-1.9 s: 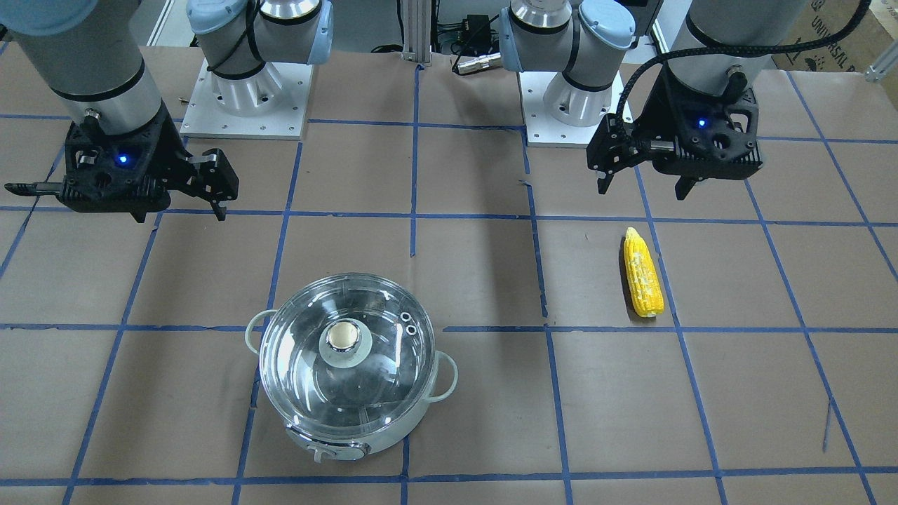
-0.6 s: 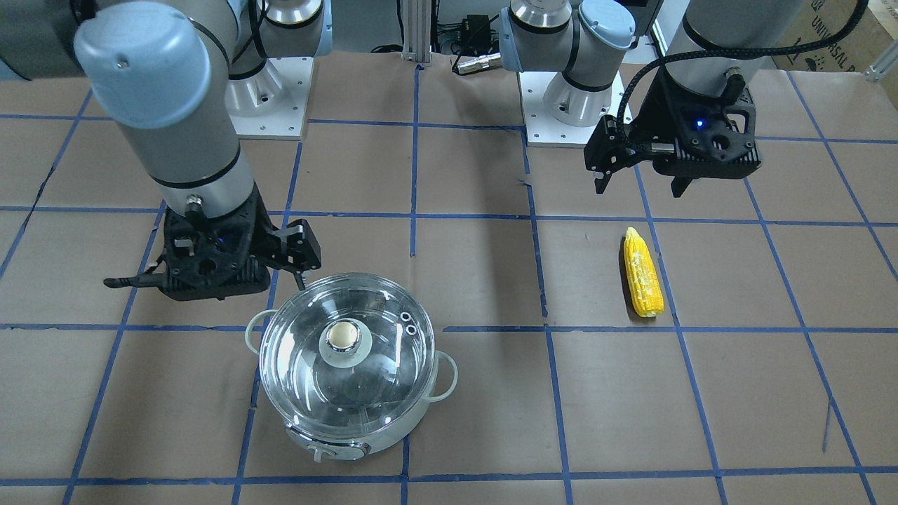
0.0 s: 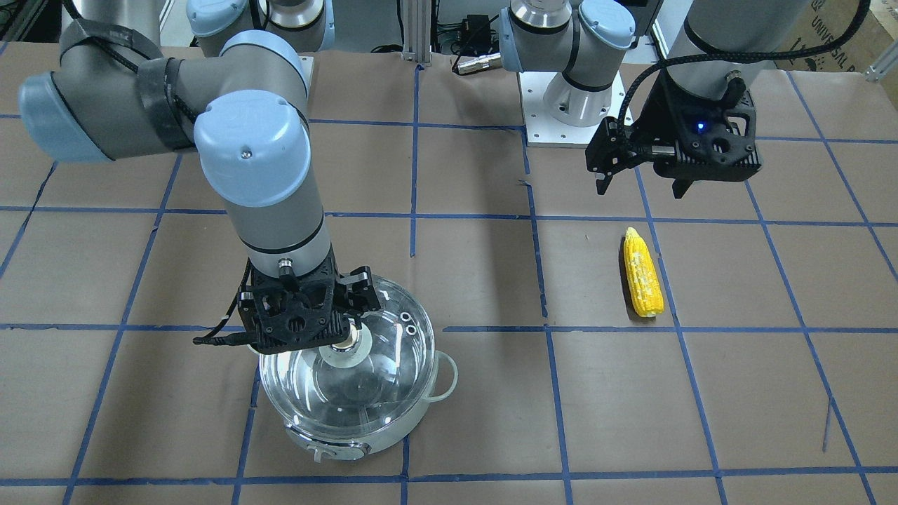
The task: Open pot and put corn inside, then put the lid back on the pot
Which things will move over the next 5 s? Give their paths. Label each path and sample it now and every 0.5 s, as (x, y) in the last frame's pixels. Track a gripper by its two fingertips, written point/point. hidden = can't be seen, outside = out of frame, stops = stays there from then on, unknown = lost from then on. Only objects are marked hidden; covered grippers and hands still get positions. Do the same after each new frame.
glass pot lid with knob: (347, 351) (347, 351) (346, 351) (344, 351) (336, 345) (309, 323) (260, 278) (210, 233) (200, 222) stops
yellow corn cob: (643, 272) (643, 272) (643, 272) (643, 272) (643, 272) (643, 272) (643, 272) (643, 272) (639, 269) (634, 264) (579, 278)
robot's left gripper: (671, 193)/(602, 190) (671, 194)/(602, 191) (672, 195)/(603, 192) (672, 196)/(603, 193) (678, 196)/(608, 193) (690, 220)/(628, 214) (677, 256)/(625, 248) (667, 278)/(621, 271) (660, 287)/(623, 282) (650, 279)/(635, 277) (604, 277)/(590, 276)
robot's right gripper: (355, 324)/(287, 335) (361, 332)/(300, 343) (365, 332)/(312, 343) (357, 334)/(321, 341) (350, 327)/(315, 334) (320, 290)/(281, 298) (243, 215)/(202, 221) (211, 198)/(170, 202) (208, 196)/(167, 200) stops

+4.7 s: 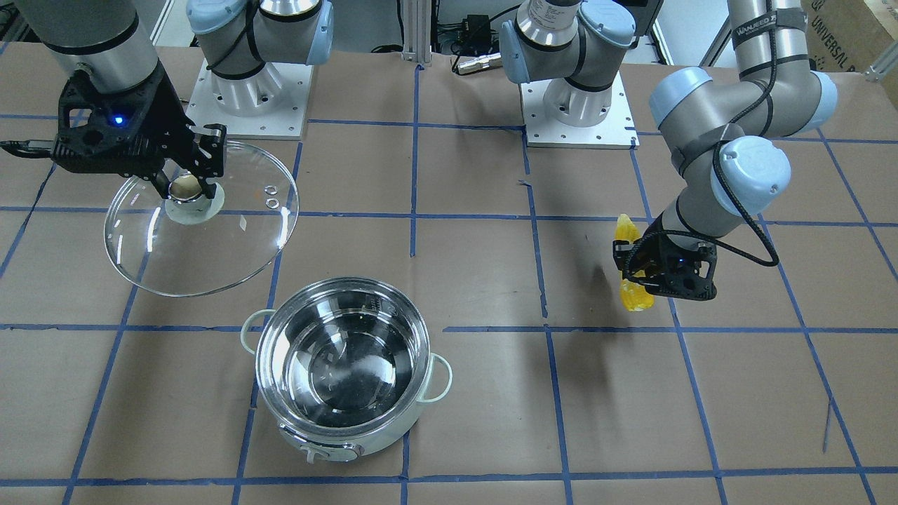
glass pot lid with knob: (202, 219) (201, 221) (200, 223) (199, 224) (199, 226) (202, 231) (204, 235) (222, 253) (268, 296) (315, 339) (333, 350)
yellow corn cob: (631, 262) (536, 290) (441, 318) (380, 345) (364, 362) (361, 364) (358, 367) stops
robot's left gripper: (639, 277)/(625, 275) (563, 282)/(548, 280) (446, 317)/(429, 315) (386, 347)/(369, 345) (370, 369)/(355, 367) (386, 372)/(336, 365) (426, 362)/(362, 352) (549, 300)/(484, 293) (625, 225)/(556, 222) (647, 203)/(576, 202) (658, 205)/(587, 204)
robot's right gripper: (211, 194)/(171, 194) (210, 196)/(171, 195) (209, 200)/(170, 199) (208, 200)/(169, 199) (207, 200)/(168, 199) (209, 200)/(169, 199) (209, 203)/(169, 202) (236, 222)/(195, 223) (298, 270)/(258, 274) (332, 315)/(294, 322) (345, 334)/(309, 341)

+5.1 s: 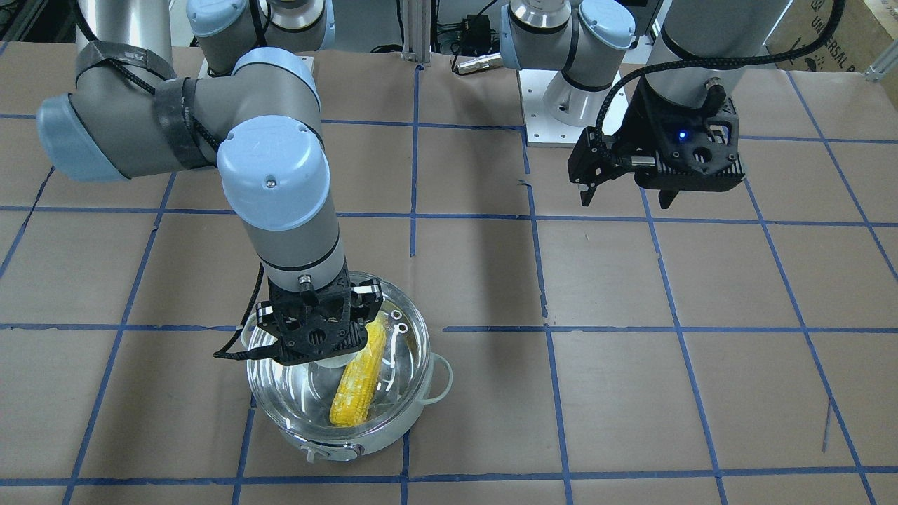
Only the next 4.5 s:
robot's right gripper: (350, 333)/(314, 341) (354, 333)/(319, 340) (357, 333)/(322, 341) (358, 337)/(323, 345) (358, 339)/(323, 347) (366, 344)/(312, 357) (345, 326)/(273, 339) (242, 240)/(156, 249) (212, 191)/(131, 194) (218, 192)/(141, 196)

